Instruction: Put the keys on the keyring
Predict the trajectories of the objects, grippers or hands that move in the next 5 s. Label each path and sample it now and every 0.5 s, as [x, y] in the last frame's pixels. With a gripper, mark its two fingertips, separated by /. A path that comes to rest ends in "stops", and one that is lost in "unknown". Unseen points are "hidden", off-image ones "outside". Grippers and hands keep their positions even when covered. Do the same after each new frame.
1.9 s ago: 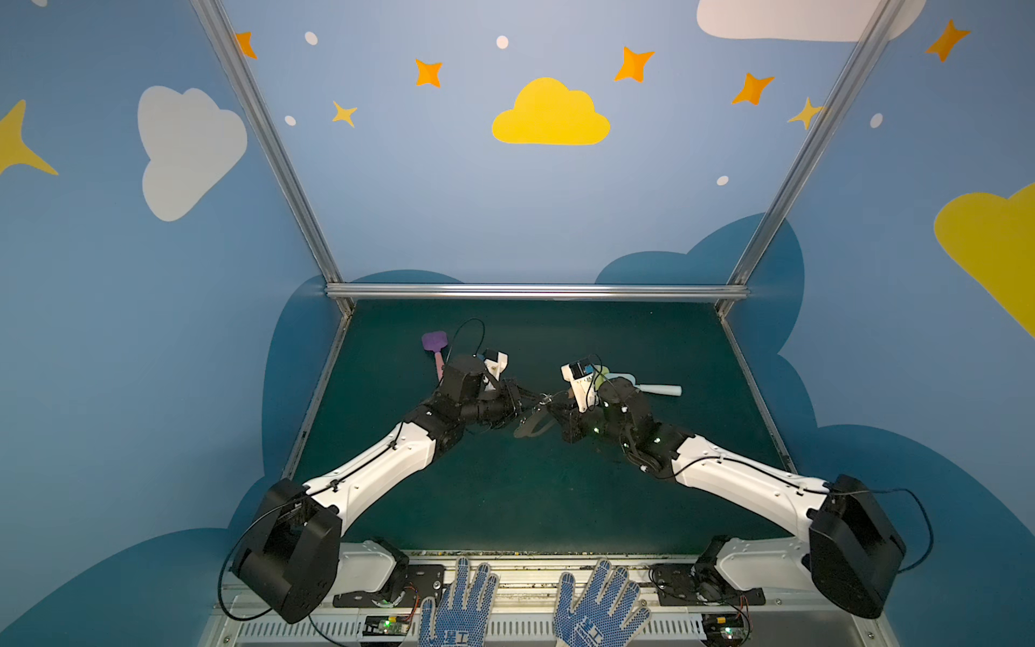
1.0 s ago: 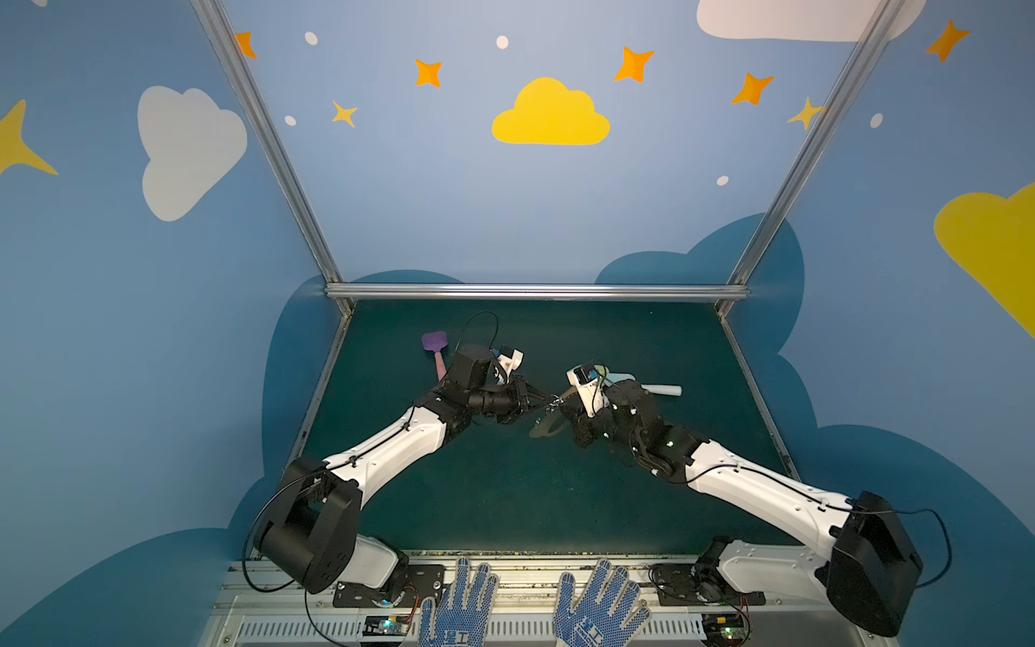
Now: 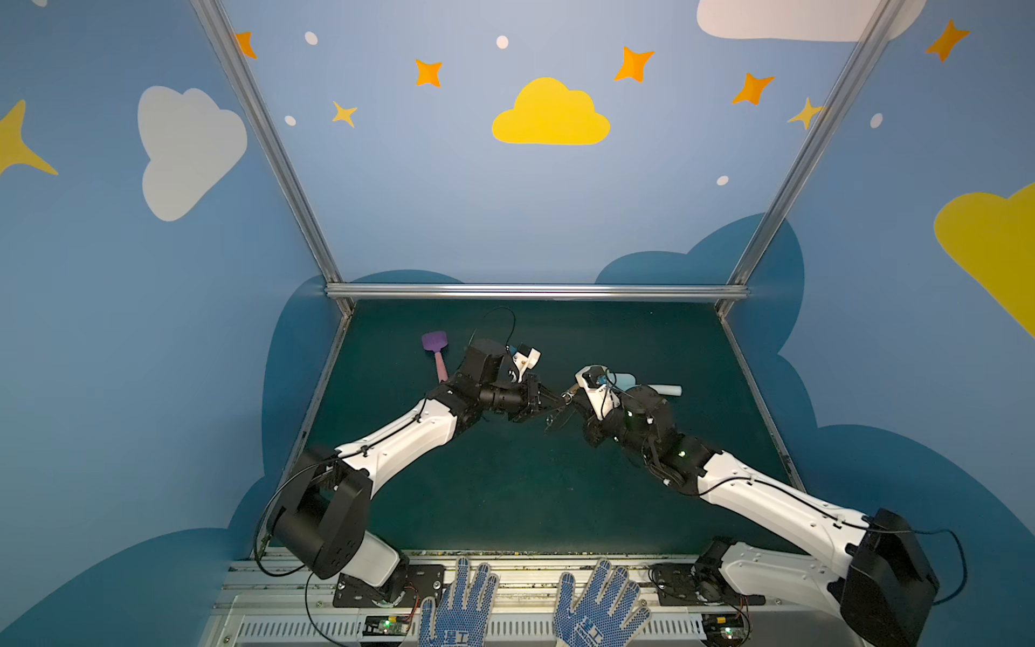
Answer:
grey metal keyring plate: [561, 412] [570, 415] [566, 426] [573, 427] [571, 427] [572, 427] [570, 434] [565, 446] [569, 441] [570, 447] [559, 435]
key with yellow tag: [558, 401] [563, 410] [559, 427] [562, 427] [561, 428] [558, 431] [561, 436] [558, 451] [558, 447] [548, 448] [545, 448]
left gripper: [561, 398]/[560, 403] [570, 405]/[568, 411] [571, 412]/[569, 417] [569, 412]/[568, 417] [568, 411]/[566, 416] [566, 408]/[565, 413] [558, 407]/[556, 413] [556, 405]/[549, 421] [559, 415]/[554, 425] [557, 420]/[554, 426] [544, 410]/[542, 417]
right gripper: [574, 396]/[574, 403] [582, 401]/[583, 413] [590, 414]/[596, 427] [585, 424]/[590, 438] [575, 430]/[580, 443] [574, 434]/[579, 447] [571, 421]/[574, 431] [572, 433]/[579, 443] [569, 431]/[573, 440] [564, 434]/[569, 442] [560, 444]/[565, 450]

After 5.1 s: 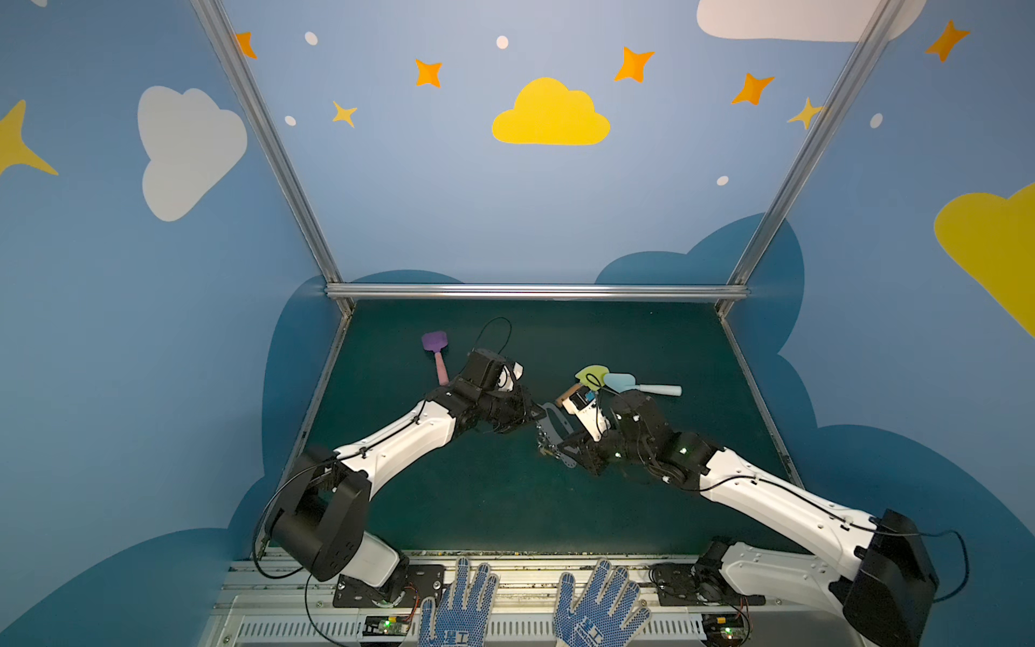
grey metal keyring plate: [558, 433] [548, 414] [555, 406] [564, 409] [569, 410] [571, 409] [548, 423] [545, 434] [574, 436] [590, 444] [592, 446]
key with yellow tag: [545, 448] [532, 437] [537, 429] [551, 429] [555, 429] [552, 430] [529, 437] [515, 448] [534, 442] [547, 440] [548, 440]
left gripper: [542, 409]/[540, 416] [535, 395]/[534, 401] [539, 390]/[537, 396] [548, 389]/[546, 395] [541, 387]/[537, 396] [523, 385]/[515, 399] [502, 389]/[499, 407] [493, 387]/[498, 406] [500, 388]/[503, 403] [498, 388]/[502, 404] [486, 387]/[491, 400]
right gripper: [560, 445]/[564, 451] [555, 437]/[558, 445] [569, 424]/[572, 432] [578, 405]/[582, 412] [584, 397]/[587, 404] [587, 396]/[590, 403] [565, 410]/[568, 417] [563, 425]/[564, 432] [590, 429]/[592, 437] [620, 429]/[619, 444] [639, 412]/[637, 431]

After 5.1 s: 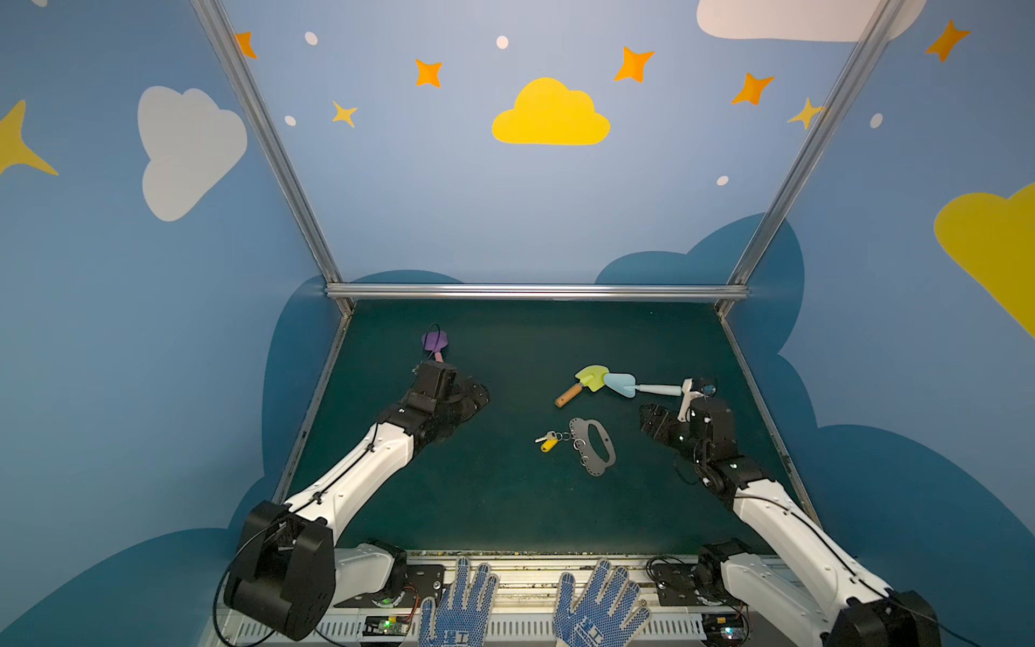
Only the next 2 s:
left gripper: [484, 387]/[488, 400] [444, 369]/[454, 385] [388, 392]/[424, 390] [414, 403]/[434, 412] [419, 404]/[437, 409]
right gripper: [642, 408]/[640, 427] [657, 384]/[652, 407] [664, 398]/[661, 416] stops

